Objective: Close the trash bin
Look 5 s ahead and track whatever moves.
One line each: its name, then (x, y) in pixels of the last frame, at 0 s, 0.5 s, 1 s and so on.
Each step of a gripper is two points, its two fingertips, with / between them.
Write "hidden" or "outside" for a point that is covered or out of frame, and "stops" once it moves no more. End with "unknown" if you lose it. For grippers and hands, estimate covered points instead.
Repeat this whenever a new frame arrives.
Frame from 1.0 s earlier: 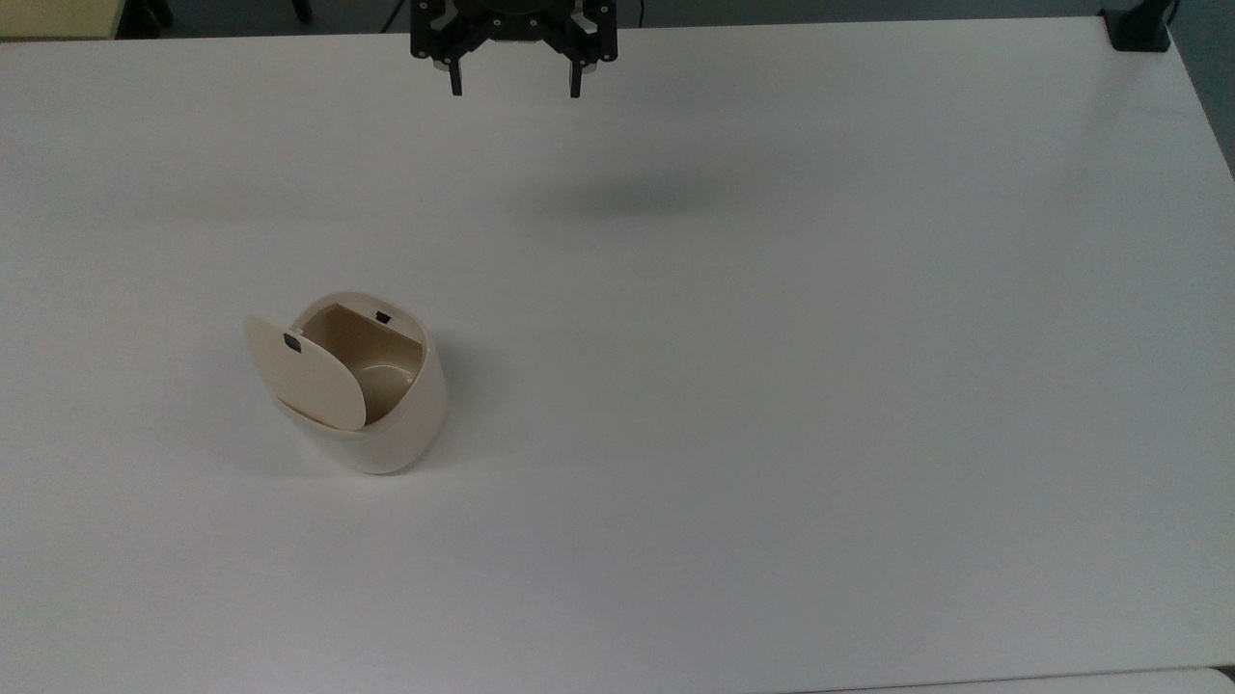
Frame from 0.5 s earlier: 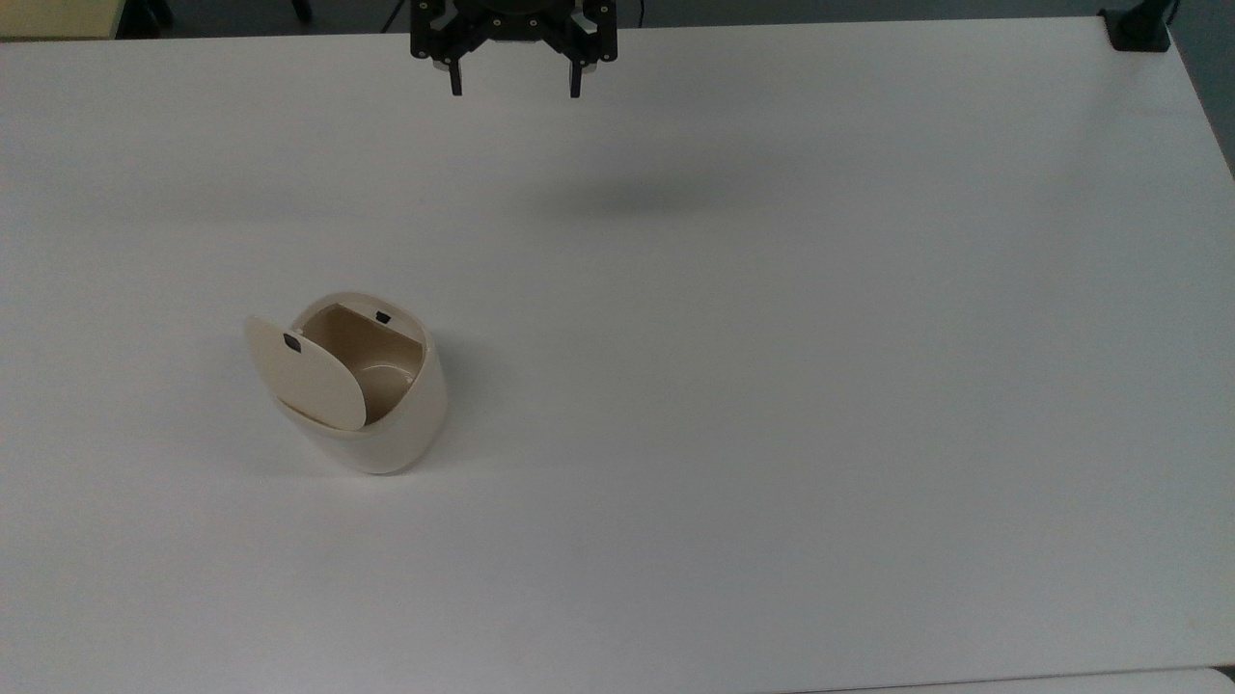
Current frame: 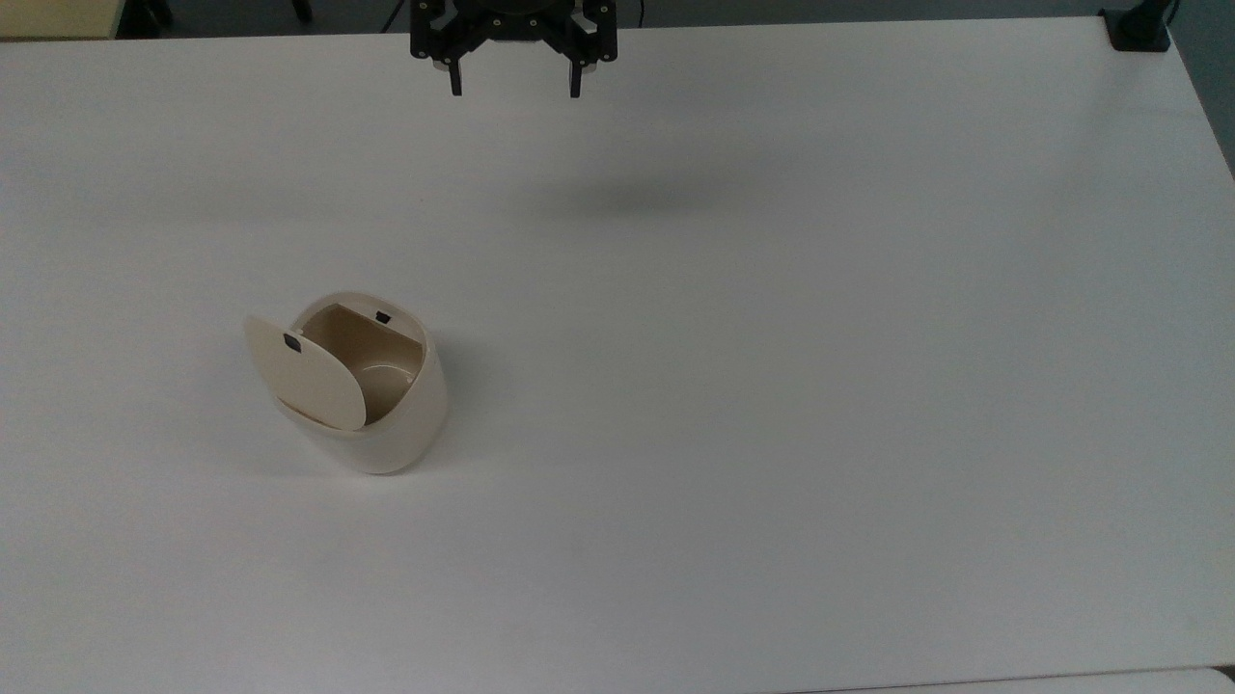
gripper: (463, 90)/(571, 92) (463, 90)/(570, 92) (483, 102)/(550, 99) (506, 106)/(525, 105) (513, 106)/(519, 105) (513, 108)/(519, 108) (496, 120)/(502, 120) (445, 179)/(452, 179) (317, 294)/(324, 296) (244, 370)/(251, 373) (289, 366)/(293, 368)

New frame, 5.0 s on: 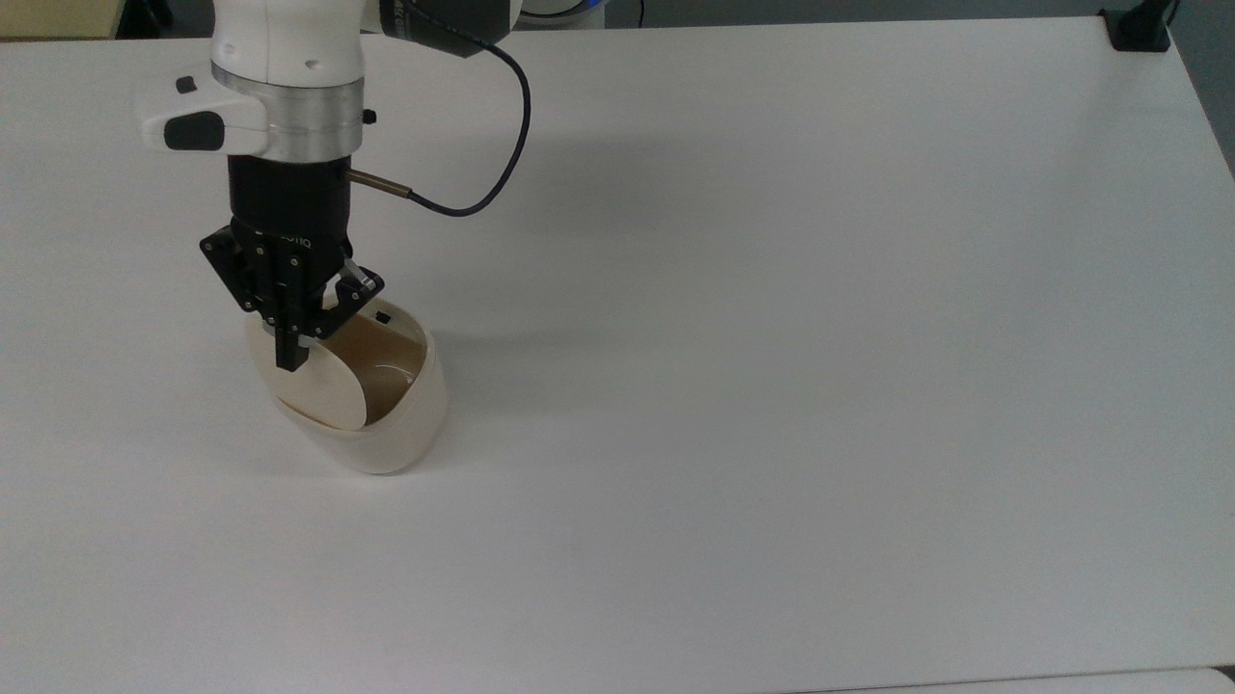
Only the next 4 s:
beige trash bin lid: (305, 374) (332, 360) (343, 359) stops
gripper: (288, 366)/(292, 368) (351, 336)/(352, 337) (370, 330)/(370, 330) (378, 329)/(379, 329) (381, 331)/(382, 331) (381, 331)/(382, 332) (451, 241)/(457, 242) (504, 129)/(535, 131) (464, 100)/(572, 107)

